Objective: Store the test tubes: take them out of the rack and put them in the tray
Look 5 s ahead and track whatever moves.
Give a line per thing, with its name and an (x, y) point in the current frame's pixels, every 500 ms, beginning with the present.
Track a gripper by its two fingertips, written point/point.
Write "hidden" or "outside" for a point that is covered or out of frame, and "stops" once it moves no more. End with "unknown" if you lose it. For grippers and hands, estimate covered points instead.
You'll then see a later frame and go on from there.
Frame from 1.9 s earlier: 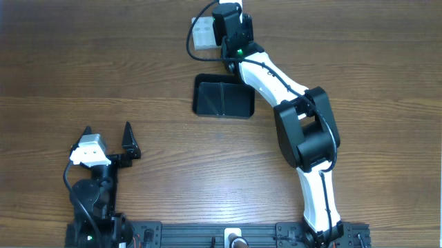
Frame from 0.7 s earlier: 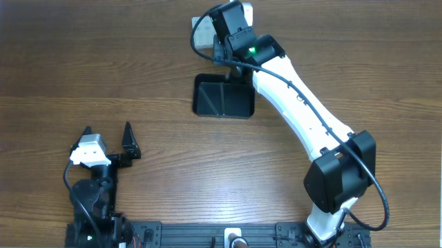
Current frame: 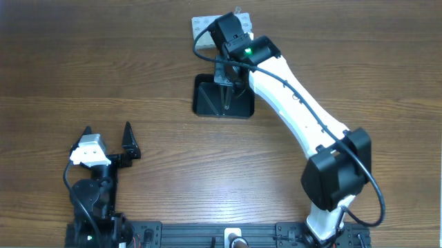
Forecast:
clear test tube: (228, 96) (233, 100) (240, 98) (239, 99) (237, 101) (241, 100) (245, 99) stops
right gripper: (226, 89)/(233, 90) (230, 92)/(237, 94) (237, 91)/(243, 92) (235, 92)/(242, 93) (234, 93)/(241, 94) (230, 89)/(239, 90) (227, 58)/(242, 58) (227, 24)/(249, 23) (227, 16)/(252, 15) (226, 15)/(249, 14) (229, 15)/(245, 15)

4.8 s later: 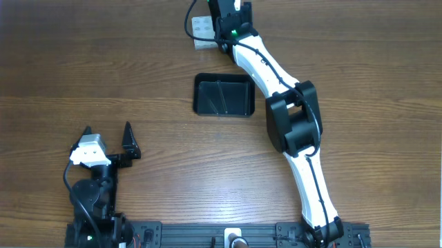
clear test tube: hidden hidden hidden hidden hidden hidden (232, 89) (233, 95) (234, 99) stops
right gripper: (227, 15)/(247, 14) (231, 15)/(244, 15) (234, 15)/(241, 15) (234, 17)/(241, 17) (232, 37)/(239, 37) (230, 61)/(236, 62) (228, 78)/(234, 79) (227, 85)/(233, 85) (225, 89)/(230, 90) (224, 91)/(230, 92) (221, 84)/(234, 87)

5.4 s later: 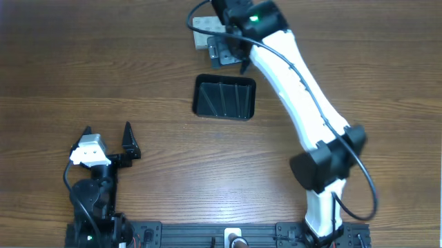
right gripper: (217, 69)/(242, 74) (249, 81)/(279, 90) (290, 110)/(352, 93) (280, 105)/(330, 95) (289, 100)/(334, 96) (308, 113)/(352, 115) (321, 123)/(364, 130) (331, 124)/(375, 135) (318, 124)/(362, 128) (306, 124)/(348, 125) (303, 124)/(343, 126)

